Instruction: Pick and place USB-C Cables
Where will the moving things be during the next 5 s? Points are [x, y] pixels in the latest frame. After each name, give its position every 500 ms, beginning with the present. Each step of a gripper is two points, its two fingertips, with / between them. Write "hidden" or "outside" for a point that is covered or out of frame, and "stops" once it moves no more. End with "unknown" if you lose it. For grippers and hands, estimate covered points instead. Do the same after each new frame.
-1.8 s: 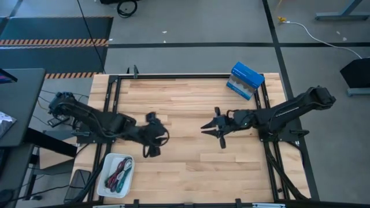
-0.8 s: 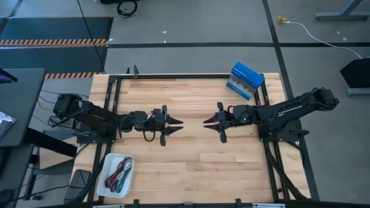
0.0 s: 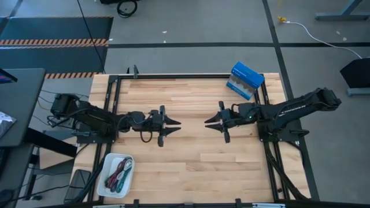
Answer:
white plastic tray of USB-C cables: [116, 175] [116, 175] [116, 175] [116, 175] [116, 175] [116, 175] [127, 167] [141, 158] [151, 150] [156, 145] [161, 142]
robot's left gripper: [182, 123]/[182, 128] [172, 121]/[172, 123] [174, 132]/[174, 135] [146, 145]/[147, 152] [128, 150]/[129, 158] [124, 151]/[125, 158] [133, 150]/[133, 150] [154, 140]/[154, 140] [164, 133]/[164, 133] [173, 126]/[173, 127] [172, 123]/[172, 127]
robot's right gripper: [205, 126]/[204, 122] [212, 119]/[212, 116] [212, 122]/[212, 119] [212, 123]/[212, 120] [212, 125]/[212, 122] [213, 127]/[212, 124] [213, 127]/[212, 124] [213, 127]/[212, 124] [212, 125]/[212, 121] stops

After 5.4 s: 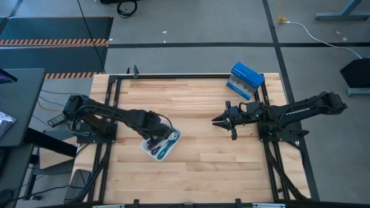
white plastic tray of USB-C cables: [161, 142] [161, 141] [159, 139] [159, 133] [167, 130] [175, 128] [182, 125] stops
robot's left gripper: [146, 128]/[149, 131] [148, 130]/[154, 137] [152, 126]/[155, 130] [163, 120]/[163, 120] [176, 120]/[176, 120] [187, 117]/[187, 118] [191, 114]/[191, 114] stops

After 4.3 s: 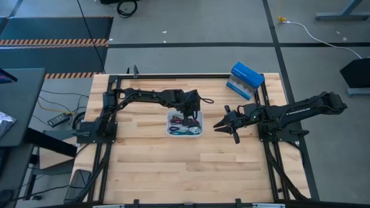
robot's left gripper: [193, 112]/[193, 113] [193, 113]/[193, 114] [194, 111]/[194, 115] [194, 106]/[195, 111] [197, 108]/[197, 113] [177, 110]/[178, 114] [164, 116]/[164, 116] [159, 121]/[159, 121] [158, 123]/[158, 123] [154, 118]/[154, 118] [150, 120]/[150, 120]
robot's right gripper: [214, 130]/[213, 127] [214, 130]/[213, 127] [214, 131]/[214, 127] [215, 132]/[214, 129] [215, 128]/[215, 125] [215, 120]/[215, 119] [220, 117]/[220, 117] [224, 118]/[224, 118] [225, 119]/[225, 119] [228, 116]/[228, 116] [228, 116]/[228, 116]

